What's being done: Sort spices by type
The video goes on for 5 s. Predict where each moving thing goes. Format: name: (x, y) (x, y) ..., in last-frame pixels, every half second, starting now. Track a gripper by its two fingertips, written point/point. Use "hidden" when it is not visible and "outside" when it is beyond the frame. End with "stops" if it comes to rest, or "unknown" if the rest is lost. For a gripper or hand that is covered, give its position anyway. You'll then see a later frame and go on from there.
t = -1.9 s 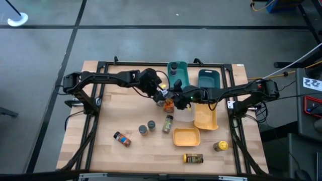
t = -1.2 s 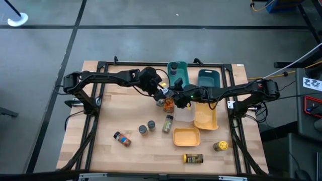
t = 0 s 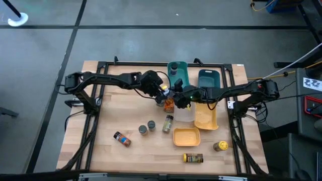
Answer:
white-capped spice jar: (168, 93) (171, 93) (172, 93) (178, 89) (186, 82) (191, 79) (193, 80) (195, 82) (199, 79) (206, 70) (204, 72)
robot's left gripper: (164, 94)/(167, 97) (167, 92)/(170, 95) (168, 90)/(172, 94) (170, 81)/(173, 87) (169, 70)/(173, 78) (177, 68)/(182, 74) (183, 68)/(188, 74) (186, 71)/(191, 78) stops
robot's right gripper: (171, 96)/(169, 90) (173, 94)/(171, 89) (175, 97)/(172, 92) (179, 91)/(178, 85) (195, 82)/(197, 76) (194, 83)/(197, 77) (192, 85)/(195, 78) (191, 85)/(194, 79) (194, 81)/(198, 75) (203, 74)/(209, 71) (203, 77)/(208, 74)

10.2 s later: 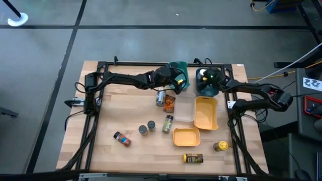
robot's left gripper: (182, 73)/(187, 80) (178, 75)/(182, 82) (165, 81)/(169, 87) (153, 99)/(156, 106) (152, 111)/(155, 118) (152, 117)/(154, 125) (152, 118)/(154, 126) stops
robot's right gripper: (200, 79)/(205, 76) (203, 81)/(208, 77) (206, 81)/(212, 76) stops

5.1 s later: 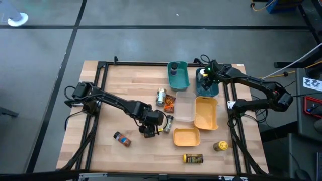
robot's left gripper: (153, 120)/(154, 128) (153, 120)/(154, 126) (165, 105)/(165, 111) (175, 70)/(177, 76) (179, 57)/(182, 62) (178, 66)/(180, 71) (173, 70)/(176, 75) (172, 72)/(175, 77) stops
robot's right gripper: (206, 81)/(212, 76) (206, 80)/(211, 76) (206, 80)/(211, 76) (206, 80)/(211, 76) (205, 78)/(211, 73) (203, 71)/(209, 67) stops

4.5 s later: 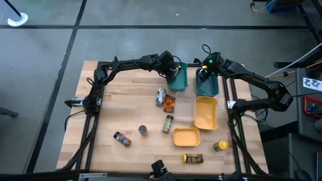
robot's left gripper: (171, 71)/(173, 75) (171, 71)/(173, 75) (170, 71)/(174, 76) (170, 70)/(174, 75) (161, 72)/(165, 77) (160, 92)/(165, 97) (162, 112)/(168, 117) (163, 120)/(169, 124) (164, 119)/(170, 123) (166, 122)/(171, 126) (168, 123)/(173, 127)

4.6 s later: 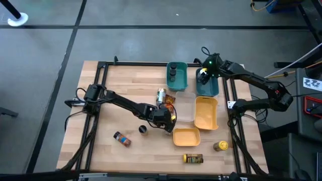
green herb jar with black cap: (168, 124) hidden hidden hidden hidden hidden hidden hidden (178, 99) stops
robot's left gripper: (166, 123)/(171, 126) (168, 124)/(173, 127) (169, 125)/(174, 129) (168, 126)/(173, 129) (169, 124)/(171, 127) (169, 112)/(172, 115) (174, 102)/(176, 104) (177, 101)/(178, 104) (179, 102)/(180, 106) stops
robot's right gripper: (202, 74)/(207, 70) (202, 75)/(207, 70) (202, 75)/(207, 70) (201, 75)/(207, 70) (196, 79)/(200, 73) (191, 86)/(191, 80) (188, 93)/(185, 86) (183, 99)/(180, 91) (182, 103)/(179, 95) stops

